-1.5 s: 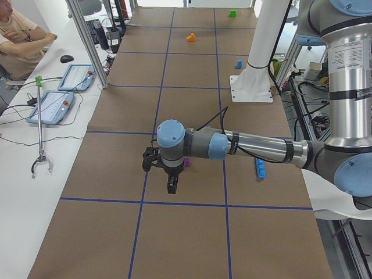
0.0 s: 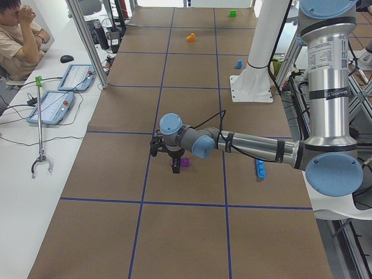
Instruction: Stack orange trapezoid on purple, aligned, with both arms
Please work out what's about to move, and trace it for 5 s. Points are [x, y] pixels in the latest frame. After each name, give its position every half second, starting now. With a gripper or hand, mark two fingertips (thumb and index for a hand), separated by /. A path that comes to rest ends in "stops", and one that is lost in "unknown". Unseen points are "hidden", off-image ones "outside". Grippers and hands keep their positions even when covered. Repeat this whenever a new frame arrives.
purple trapezoid block: [180, 162] [180, 162] [180, 162] [180, 150] [178, 128] [184, 103] [189, 89] [188, 87] [186, 85] stops
human hand on the left: [24, 8]/[29, 7] [23, 12]/[27, 9] [23, 16]/[25, 11] [22, 19]/[24, 12] [21, 19]/[23, 12] [20, 19]/[22, 12] [21, 18]/[23, 12] [23, 17]/[25, 12] stops
human hand on the right: [22, 9]/[26, 6] [37, 23]/[42, 22] [53, 38]/[58, 38] [60, 45]/[65, 46] [59, 45]/[65, 46] [59, 45]/[65, 46] [61, 40]/[66, 41] [63, 30]/[68, 30] [66, 21]/[70, 20] [63, 18]/[68, 17] [55, 23]/[60, 22]
robot's left gripper: [178, 171]/[180, 154] [180, 168]/[181, 153] [181, 168]/[183, 155] [183, 165]/[183, 160] [179, 138]/[180, 134] [187, 103]/[189, 99] [192, 87]/[193, 83] [189, 82]/[190, 79] [188, 86]/[188, 83] stops

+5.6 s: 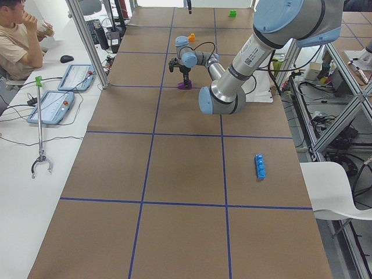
human hand on the right: [45, 30]/[50, 28] [45, 31]/[49, 28] [44, 31]/[49, 28] [44, 31]/[48, 28] [49, 27]/[54, 25] [55, 23]/[60, 21] [61, 19]/[65, 18] [64, 17]/[68, 15] [67, 15]/[71, 13] [70, 20]/[74, 20] [73, 28]/[77, 29]
robot's left gripper: [187, 88]/[188, 82] [185, 83]/[185, 74] [183, 76]/[183, 67] [184, 76]/[183, 67] [184, 76]/[184, 67] [184, 76]/[184, 67] [184, 76]/[183, 67] [183, 79]/[183, 70] [181, 94]/[182, 84] [178, 113]/[181, 102] [177, 119]/[180, 108]
robot's right gripper: [191, 14]/[190, 9] [189, 16]/[188, 11] [187, 28]/[186, 23] [189, 36]/[189, 31] [192, 39]/[191, 34] [192, 40]/[192, 36] [192, 39]/[192, 37] [187, 43]/[187, 41] [184, 59]/[184, 57] [185, 75]/[185, 72] [188, 79]/[187, 76]

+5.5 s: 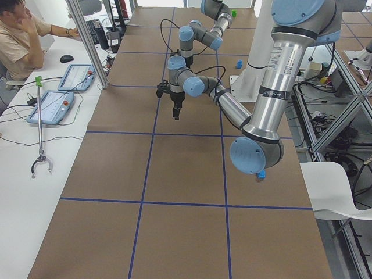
human hand on the left: [19, 22]/[28, 15] [16, 24]/[20, 18] [16, 24]/[19, 18] [16, 24]/[19, 18] [15, 25]/[19, 20] [15, 27]/[20, 21] [16, 28]/[21, 22] [22, 28]/[24, 23] [37, 25]/[40, 21] [58, 21]/[62, 18] [66, 19]/[70, 17]
human hand on the right: [76, 37]/[81, 38] [75, 37]/[80, 39] [74, 37]/[80, 40] [75, 36]/[81, 39] [77, 34]/[82, 35] [78, 31]/[83, 31] [85, 28]/[89, 27] [107, 23]/[113, 23] [98, 20]/[104, 19] [74, 17]/[78, 14] [66, 17]/[70, 14]
robot's left gripper: [177, 119]/[180, 108] [177, 119]/[180, 108] [177, 119]/[180, 108] [177, 119]/[180, 108] [177, 119]/[180, 108] [177, 118]/[180, 107] [177, 118]/[180, 107] [177, 118]/[180, 107] [177, 118]/[180, 107] [174, 119]/[178, 107] [162, 141]/[169, 127]
robot's right gripper: [187, 80]/[187, 77] [188, 80]/[187, 77] [188, 80]/[187, 77] [187, 82]/[187, 79] [186, 83]/[186, 80] [186, 83]/[186, 80] [186, 83]/[186, 80] [186, 82]/[186, 79] [184, 80]/[184, 72] [179, 57]/[181, 51] [178, 32]/[179, 27]

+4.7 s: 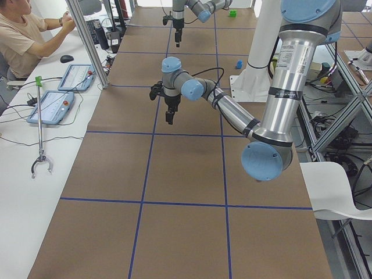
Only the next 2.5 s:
human hand on the left: [66, 19]/[70, 17] [66, 19]/[71, 17] [66, 19]/[71, 16] [67, 20]/[73, 19] [70, 24]/[76, 25] [71, 28]/[78, 31]
human hand on the right: [66, 16]/[69, 13] [67, 17]/[70, 15] [68, 19]/[72, 17] [69, 22]/[73, 20] [70, 26]/[76, 25] [71, 27]/[76, 27]
robot's left gripper: [171, 124]/[176, 112] [156, 154]/[165, 139] [149, 186]/[159, 168] [152, 191]/[161, 172] [156, 194]/[164, 175] [153, 189]/[160, 170]
robot's right gripper: [178, 47]/[180, 42] [179, 24]/[180, 19] [185, 9]/[185, 4] stops

